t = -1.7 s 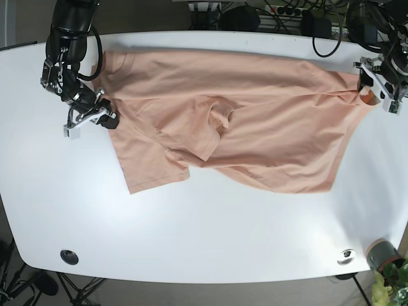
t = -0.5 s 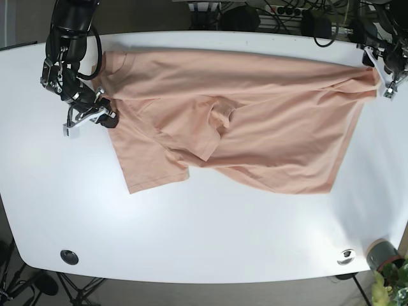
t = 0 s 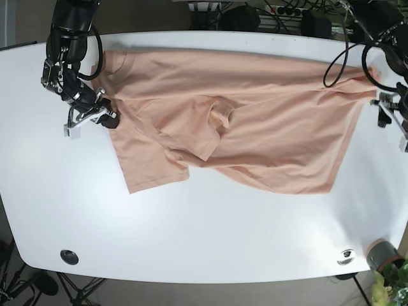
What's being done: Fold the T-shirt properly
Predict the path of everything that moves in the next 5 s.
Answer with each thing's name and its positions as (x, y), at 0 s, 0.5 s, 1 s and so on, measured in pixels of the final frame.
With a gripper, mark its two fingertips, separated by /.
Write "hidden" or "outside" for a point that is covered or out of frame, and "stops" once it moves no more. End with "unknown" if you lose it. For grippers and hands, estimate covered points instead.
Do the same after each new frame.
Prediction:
peach T-shirt: (226, 113) (227, 113) (228, 113) (228, 113) (228, 113) (228, 113) (231, 113) (237, 111) (238, 146) (237, 193) (228, 253)
robot's left gripper: (400, 137)/(380, 133) (381, 186)/(362, 191) (362, 185)/(345, 192) (347, 188)/(327, 194) (339, 185)/(318, 189) (321, 188)/(300, 190) (322, 182)/(321, 182) (332, 172)/(331, 172) (340, 197)/(339, 197) (354, 250)/(352, 250) outside
robot's right gripper: (115, 126)/(114, 126) (119, 125)/(118, 125) (120, 124)/(119, 124) (120, 125)/(119, 124) (120, 125)/(119, 125) (120, 125)/(120, 125) (121, 125)/(120, 125) (122, 135)/(122, 135) (113, 184)/(112, 183) (100, 248)/(100, 248) outside

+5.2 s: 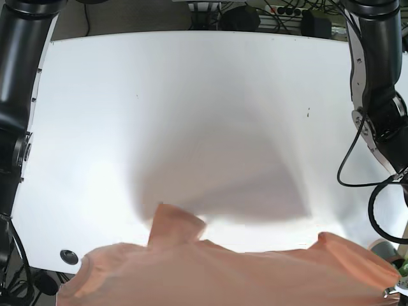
peach T-shirt: (224, 277) (227, 253) (224, 204) (224, 176) (229, 156) (234, 136) (237, 121) (238, 115) (237, 111) stops
robot's left gripper: outside (390, 280)/(389, 280) (368, 201)/(367, 201) (358, 141)/(357, 141) (364, 113)/(363, 113) (365, 92)/(364, 92) (371, 71)/(370, 71) (380, 70)/(364, 72) (386, 86)/(368, 88) (387, 102)/(369, 103) (389, 109)/(370, 110)
robot's right gripper: outside outside (85, 218)/(85, 218) (93, 152)/(93, 152) (102, 114)/(102, 114) (104, 92)/(104, 92) (108, 71)/(108, 71) (108, 73)/(98, 71) (116, 104)/(94, 101) (128, 146)/(104, 142) (132, 179)/(109, 171)

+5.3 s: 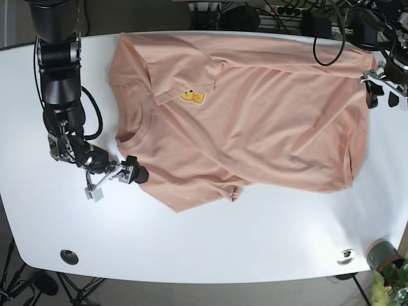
peach T-shirt: (237, 111) (237, 111) (238, 111) (238, 111) (238, 111) (238, 111) (239, 111) (241, 111) (237, 113) (230, 118) (221, 166)
robot's left gripper: (391, 108)/(373, 109) (397, 129)/(377, 129) (374, 172)/(353, 171) (367, 187)/(340, 193) (368, 175)/(343, 181) (367, 167)/(342, 173) (364, 166)/(347, 170) (356, 168)/(355, 169) (348, 166)/(347, 166) (343, 173)/(342, 173) (340, 216)/(339, 216)
robot's right gripper: (145, 175)/(121, 169) (155, 175)/(139, 169) (150, 166)/(149, 166) (150, 165)/(149, 164) (151, 164)/(150, 164) (151, 164)/(150, 164) (151, 165)/(150, 164) (151, 165)/(150, 164) (156, 158)/(155, 157) (139, 178)/(138, 178) (105, 235)/(104, 235)

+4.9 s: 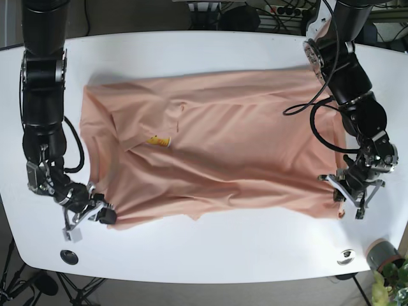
peach T-shirt: (216, 145) (241, 247) (241, 275) (236, 235) (231, 194) (227, 162) (231, 150) (231, 149) (231, 145) stops
robot's left gripper: (338, 202)/(337, 202) (373, 278)/(372, 278) (385, 287)/(384, 287) (366, 223)/(365, 223) (357, 164)/(356, 164) (357, 126)/(356, 126) (364, 113)/(363, 112) (363, 114)/(358, 114) (379, 117)/(360, 118) (378, 116)/(364, 117) (359, 116)/(348, 113)
robot's right gripper: (113, 221)/(112, 221) outside outside (84, 244)/(83, 245) (97, 167)/(97, 167) (110, 115)/(109, 115) (113, 99)/(112, 99) (116, 105)/(115, 105) (119, 102)/(102, 104) (123, 104)/(105, 109) (149, 97)/(138, 100)

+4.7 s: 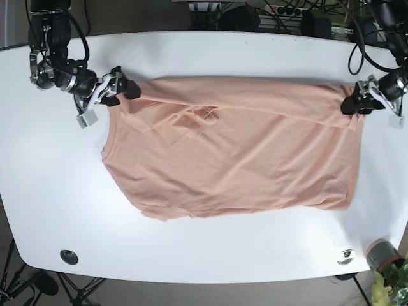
robot's left gripper: (358, 115)/(344, 114) (354, 119)/(348, 117) (344, 117)/(338, 114) (344, 111)/(338, 109) (344, 111)/(338, 109) (343, 111)/(338, 109) (343, 111)/(337, 109) (343, 111)/(337, 109) (342, 111)/(337, 108) (340, 110)/(334, 108) (339, 107)/(334, 105)
robot's right gripper: (143, 95)/(126, 100) (143, 102)/(139, 104) (153, 126)/(134, 132) (185, 141)/(167, 147) (189, 143)/(172, 148) (181, 146)/(164, 151) (192, 141)/(175, 146) (182, 140)/(180, 141) (185, 150)/(185, 150) (183, 168)/(182, 169) (181, 173)/(181, 173)

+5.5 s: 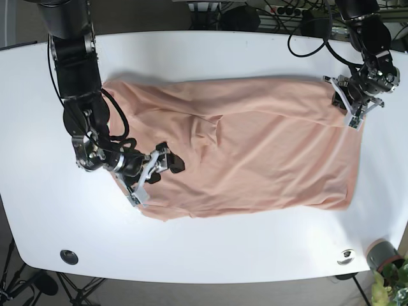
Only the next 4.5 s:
robot's left gripper: (340, 109)/(334, 106) (355, 123)/(348, 121) (362, 124)/(343, 120) (362, 124)/(343, 120) (363, 126)/(344, 120) (361, 116)/(342, 109) (372, 110)/(355, 104) (387, 103)/(377, 101) (387, 108)/(369, 107) (385, 113)/(368, 112)
robot's right gripper: (181, 167)/(159, 174) (134, 129)/(111, 134) (117, 98)/(94, 101) (118, 96)/(103, 96) (116, 95)/(115, 95) (116, 95)/(115, 95) (115, 95)/(114, 95) stops

